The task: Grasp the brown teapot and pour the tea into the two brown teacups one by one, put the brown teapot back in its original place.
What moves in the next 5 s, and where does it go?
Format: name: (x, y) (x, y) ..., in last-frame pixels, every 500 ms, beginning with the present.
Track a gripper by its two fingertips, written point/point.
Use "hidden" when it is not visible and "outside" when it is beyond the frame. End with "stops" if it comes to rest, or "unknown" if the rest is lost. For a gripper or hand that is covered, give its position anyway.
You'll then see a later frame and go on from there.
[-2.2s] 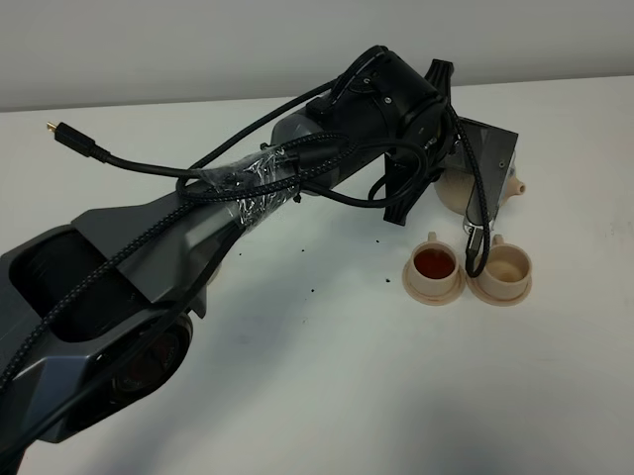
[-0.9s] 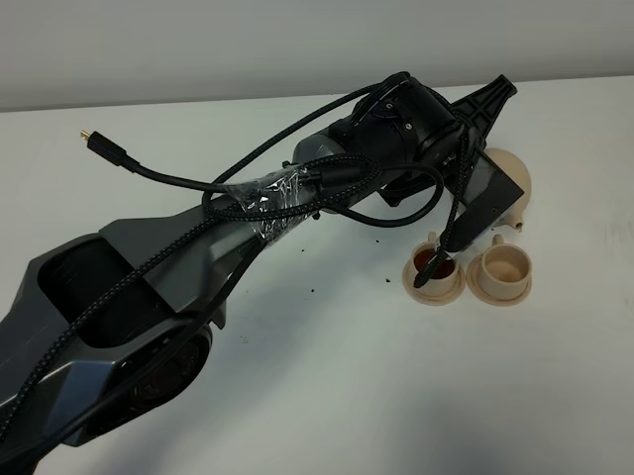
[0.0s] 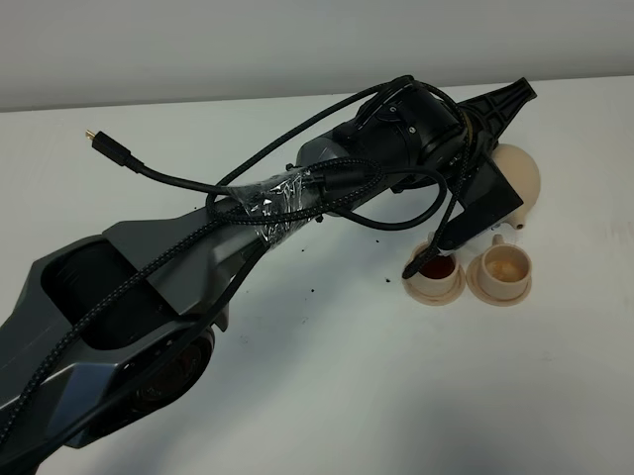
brown teapot: (499, 181) (501, 179) (505, 176) (508, 173) (513, 173) (520, 175) (516, 180) (510, 185) (509, 186) (511, 184) (514, 182)
black robot gripper: (477, 144)/(469, 150) (481, 142)/(472, 147) (486, 138)/(477, 142) (492, 134)/(483, 138) (498, 134)/(489, 138) (506, 136)/(497, 140) (504, 139)/(495, 143) (500, 144)/(491, 146) (501, 144)/(491, 146) (503, 142)/(493, 144) (506, 140)/(496, 142)

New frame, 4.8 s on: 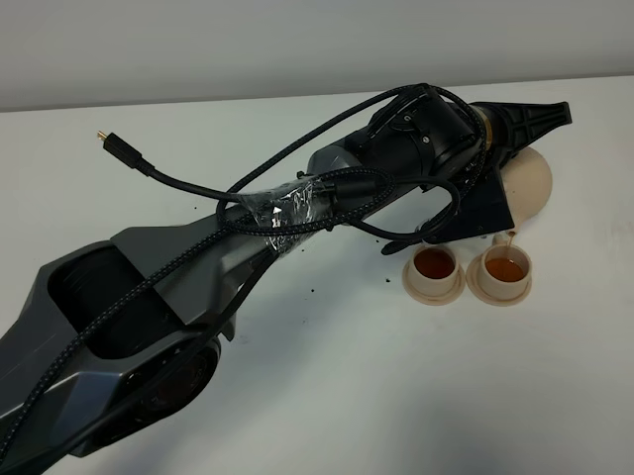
black robot gripper: (505, 142)/(495, 143) (507, 139)/(497, 141) (509, 137)/(499, 139) (509, 137)/(499, 139) (509, 137)/(499, 139) (515, 141)/(505, 143) (516, 144)/(506, 146) (513, 146)/(503, 147) (510, 147)/(500, 148) (513, 149)/(503, 150) (520, 152)/(510, 152)

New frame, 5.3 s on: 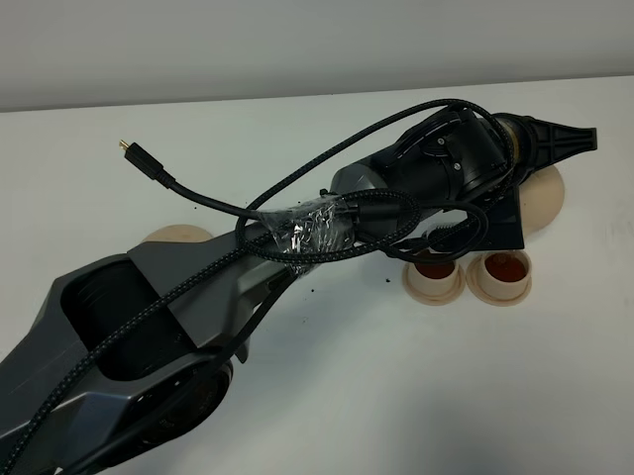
brown teapot: (524, 195) (523, 194) (522, 194) (522, 194) (512, 200) (503, 189) (491, 222) (487, 270) (484, 289) (481, 308) (418, 292)
black robot gripper: (525, 153)/(515, 153) (524, 153)/(514, 153) (523, 152)/(513, 152) (523, 152)/(513, 152) (507, 157)/(497, 158) (480, 157)/(472, 162) (453, 204)/(448, 213) (443, 264)/(442, 274) (437, 293)/(439, 302) (430, 322)/(436, 330) (366, 314)/(373, 321)

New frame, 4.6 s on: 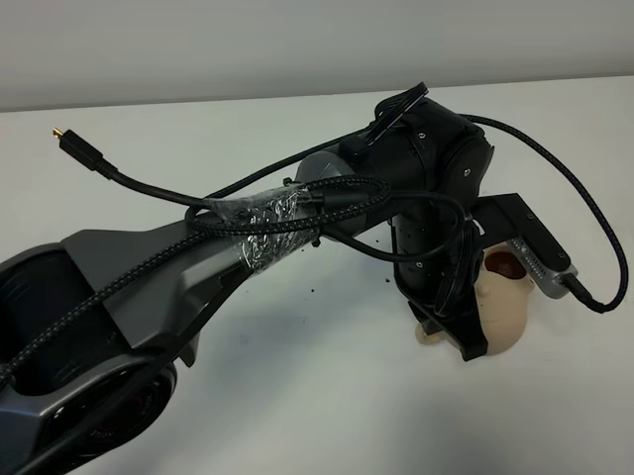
brown teapot: (480, 312) (402, 287) (315, 268) (197, 276) (161, 253) (162, 252) (164, 251) stops
black robot gripper: (429, 328)/(436, 335) (350, 310)/(358, 318) (266, 301)/(275, 307) (163, 324)/(173, 328) (131, 295)/(141, 299) (138, 292)/(148, 296) (142, 291)/(152, 294) (145, 291)/(155, 294) (147, 291)/(157, 294) (121, 300)/(144, 305) (67, 330)/(111, 338)

